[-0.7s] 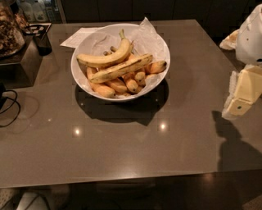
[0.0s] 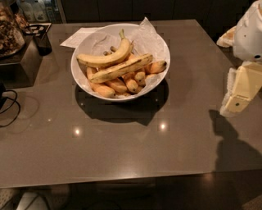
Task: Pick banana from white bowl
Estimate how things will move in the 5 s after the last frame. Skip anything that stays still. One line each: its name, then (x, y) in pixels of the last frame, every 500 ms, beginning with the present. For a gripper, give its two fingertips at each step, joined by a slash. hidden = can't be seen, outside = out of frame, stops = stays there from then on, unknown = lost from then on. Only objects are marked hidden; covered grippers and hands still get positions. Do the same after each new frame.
robot gripper: (226, 114)/(218, 43) (211, 106)/(200, 39) (196, 99)/(182, 35) (183, 92)/(166, 32) (172, 85)/(156, 31) (161, 78)/(145, 30) (150, 71)/(138, 37) (140, 68)/(132, 45) (136, 74)/(128, 48) (133, 78)/(125, 53) (132, 78)/(126, 57)

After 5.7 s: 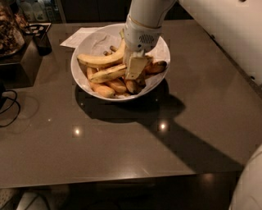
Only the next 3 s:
brown-spotted banana: (122, 70) (123, 68) (124, 66) (132, 60) (129, 51) stops
robot gripper: (130, 78)/(126, 63) (132, 78)/(129, 61) (133, 77)/(131, 60) (139, 73)/(137, 54) (137, 66)/(135, 45) stops

